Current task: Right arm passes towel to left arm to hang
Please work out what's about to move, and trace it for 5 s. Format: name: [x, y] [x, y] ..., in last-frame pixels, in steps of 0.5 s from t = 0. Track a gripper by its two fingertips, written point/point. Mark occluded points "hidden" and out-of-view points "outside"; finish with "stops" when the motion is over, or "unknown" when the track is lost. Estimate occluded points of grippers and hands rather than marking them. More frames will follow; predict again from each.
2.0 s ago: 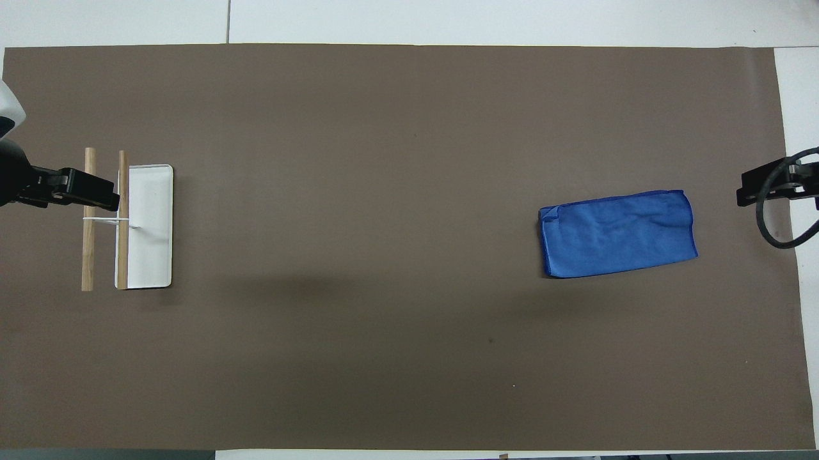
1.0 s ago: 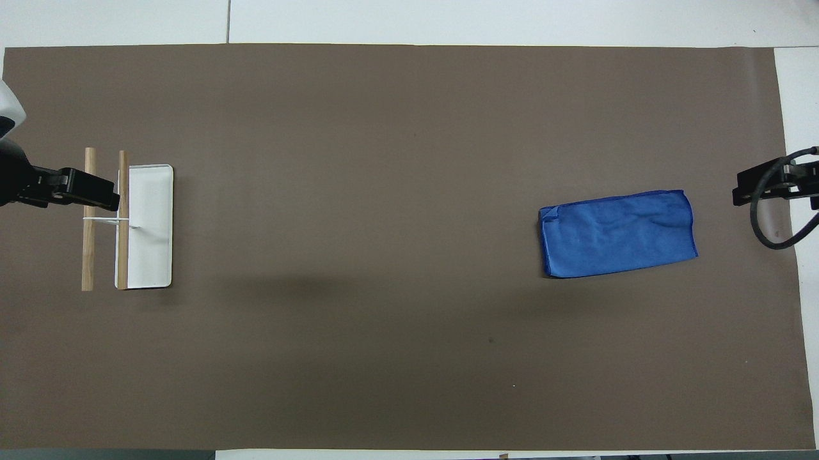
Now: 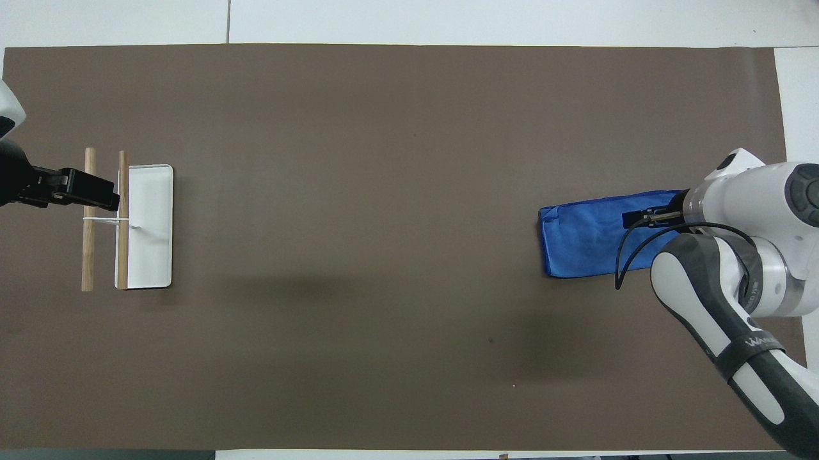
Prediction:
blue towel: [618, 234] [618, 234] [618, 234] [618, 235] [616, 228] [587, 188] [490, 151] [369, 134] [305, 143] [278, 151] [280, 151]
robot's left gripper: [111, 201]/[45, 199] [111, 201]/[45, 199] [111, 201]/[45, 199] [111, 201]/[45, 199] [111, 201]/[45, 199] [111, 201]/[45, 199] [111, 201]/[45, 199] [111, 202]/[45, 199] [126, 179]/[62, 192] [205, 139]/[176, 195] [247, 144]/[239, 204]
robot's right gripper: [675, 215]/[627, 220] [669, 225]/[624, 235] [660, 229]/[617, 238] [647, 230]/[623, 235] [644, 220]/[642, 220] [624, 178]/[622, 178] [508, 132]/[507, 131] [383, 113]/[382, 111] [323, 117]/[323, 115] [296, 126]/[295, 124] [296, 125]/[296, 122]

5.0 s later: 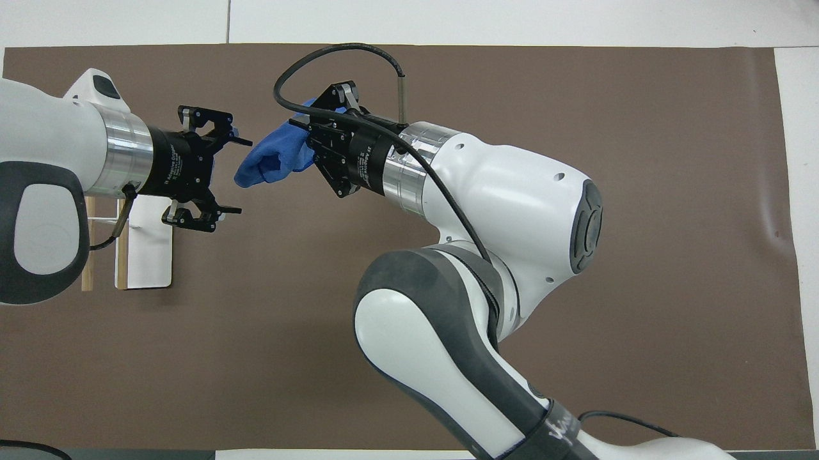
blue towel: [280, 151] [281, 151] [279, 152] [256, 164] [196, 177] [133, 189] [98, 194] [85, 195] [84, 195] [102, 195] [110, 195]
robot's left gripper: [244, 144]/[235, 205] [256, 151]/[253, 190] [244, 160]/[244, 161] [216, 153]/[216, 154] [142, 147]/[141, 148] [63, 152]/[62, 153] [12, 158]/[11, 159] outside outside [29, 194]/[29, 195] [27, 173]/[9, 200]
robot's right gripper: [296, 125]/[296, 122] [297, 126]/[297, 123] [298, 127]/[298, 125] [337, 134]/[330, 92] [458, 146]/[439, 100] [545, 149]/[516, 119] [624, 155]/[575, 147] [713, 157]/[651, 150] [793, 171]/[721, 159] [782, 177]/[711, 166] [792, 195]/[719, 182]

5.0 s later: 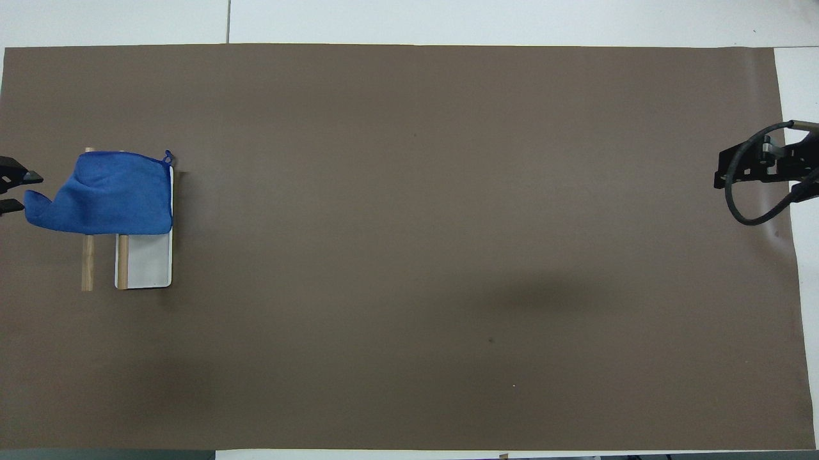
blue towel: [109, 195] [125, 195] stops
robot's left gripper: [32, 178]/[16, 202] outside [94, 165]/[38, 181] [113, 168]/[49, 174] [105, 176]/[38, 180] [104, 183]/[36, 185] [102, 182]/[35, 184] [98, 182]/[30, 182] stops
robot's right gripper: [793, 193]/[721, 180] [777, 201]/[705, 190] stops

